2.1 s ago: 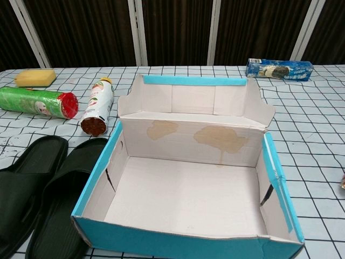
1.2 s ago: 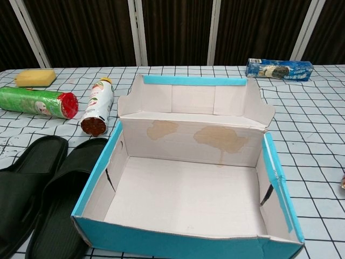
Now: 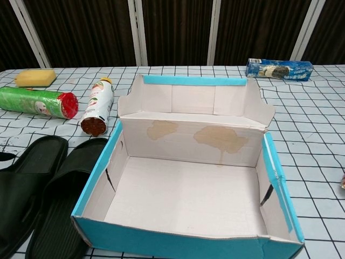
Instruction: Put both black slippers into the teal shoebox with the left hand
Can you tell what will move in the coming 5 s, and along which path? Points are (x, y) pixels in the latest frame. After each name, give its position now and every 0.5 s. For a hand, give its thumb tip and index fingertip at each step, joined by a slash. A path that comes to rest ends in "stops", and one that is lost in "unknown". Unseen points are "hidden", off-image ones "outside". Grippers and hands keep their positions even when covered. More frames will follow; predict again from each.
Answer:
black slipper: (20, 194) (20, 194) (19, 193) (8, 172) (68, 82) (181, 28) (181, 93) (181, 117) (179, 134) (181, 143) (189, 145)
teal shoebox: (190, 174) (190, 174) (190, 174) (190, 174) (190, 174) (190, 174) (190, 174) (190, 174) (184, 169) (183, 165) (191, 164)
silver five-fingered robot hand: (0, 210)/(16, 156) (0, 219)/(27, 167) (0, 216)/(28, 165) (0, 194)/(12, 153) outside (100, 23)/(181, 0) (156, 86)/(225, 50) (156, 113)/(220, 90) (156, 132)/(217, 109) (156, 141)/(218, 118) (162, 145)/(223, 125)

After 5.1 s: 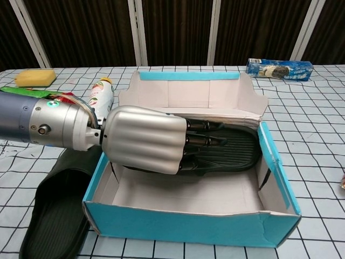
black slipper: (65, 199) (65, 199) (65, 199) (65, 199) (65, 199) (65, 199) (65, 199) (63, 198) (52, 182) (32, 124) (110, 15)
silver five-fingered robot hand: (163, 145)/(224, 126) (164, 146)/(222, 119) (153, 141)/(220, 105) (104, 120)/(169, 61) (53, 128)/(105, 61) (31, 168)/(67, 109) (55, 178)/(85, 127) (62, 179)/(87, 137) (56, 163)/(79, 126) (37, 126)/(63, 92) outside

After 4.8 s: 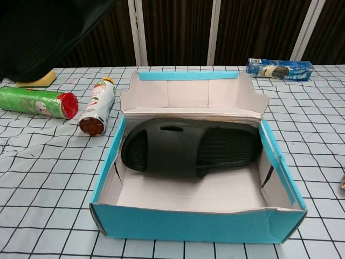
black slipper: (190, 148) (190, 148) (190, 148) (190, 148) (190, 148) (190, 148) (189, 149) (185, 152) (180, 153) stops
black slipper: (54, 19) (221, 8) (245, 58) (237, 108) (227, 135) (216, 156) (201, 178) (187, 190) (177, 194) (173, 193) (172, 193)
teal shoebox: (196, 162) (196, 162) (196, 162) (196, 162) (196, 162) (196, 162) (194, 163) (188, 168) (180, 170) stops
silver five-fingered robot hand: outside outside (234, 60)/(344, 0) (229, 116)/(344, 3) (224, 138)/(308, 30) (213, 159)/(292, 70) (203, 181)/(277, 109) (195, 193)/(264, 136) (189, 198)/(253, 149) (183, 193)/(241, 144) (165, 190)/(231, 128)

